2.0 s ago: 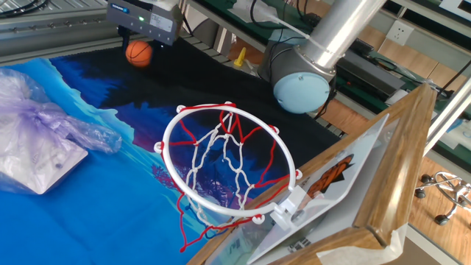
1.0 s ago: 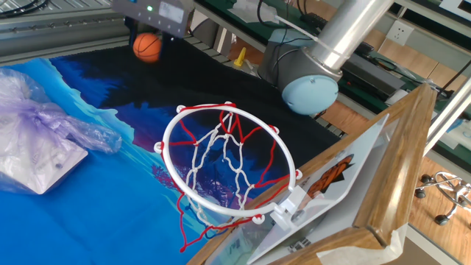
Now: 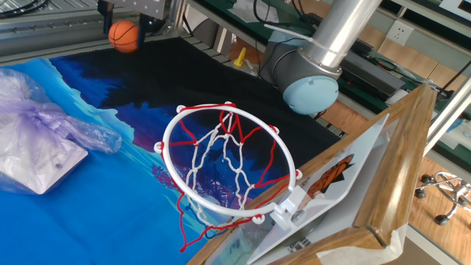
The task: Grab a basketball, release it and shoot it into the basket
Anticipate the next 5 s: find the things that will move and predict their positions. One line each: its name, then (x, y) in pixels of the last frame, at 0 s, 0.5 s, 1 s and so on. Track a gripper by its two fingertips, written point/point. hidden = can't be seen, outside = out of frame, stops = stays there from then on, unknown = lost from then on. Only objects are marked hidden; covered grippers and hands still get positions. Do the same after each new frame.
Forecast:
small orange basketball: (124, 36) (120, 36) (107, 57) (107, 57) (106, 56) (110, 60) (136, 78) (167, 75) (212, 58) (225, 67) (231, 88)
robot gripper: (106, 33)/(141, 41) (101, 33)/(137, 41) (85, 55)/(127, 63) (85, 54)/(126, 62) (84, 54)/(125, 62) (87, 57)/(130, 66) (109, 79)/(160, 85) (137, 80)/(194, 80) (181, 67)/(241, 59) (193, 78)/(254, 66) (199, 99)/(259, 86)

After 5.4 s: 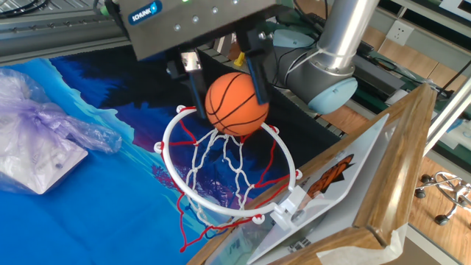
small orange basketball: (236, 104) (175, 113) (115, 121) (105, 128) (179, 122) (249, 110) (285, 109) (291, 113) stops
robot gripper: (204, 116)/(263, 102) (204, 113)/(273, 95) (203, 110)/(282, 89) (192, 86)/(265, 67) (160, 37)/(193, 28) (138, 10)/(144, 8) (91, 10)/(98, 11) (71, 34)/(79, 36) (60, 43)/(68, 44) (85, 60)/(94, 62) (111, 78)/(119, 79)

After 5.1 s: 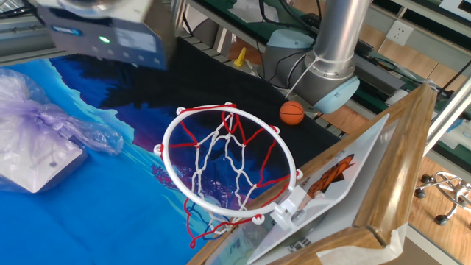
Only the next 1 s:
robot gripper: (116, 81)/(124, 82) (127, 93)/(134, 94) (137, 105)/(144, 106)

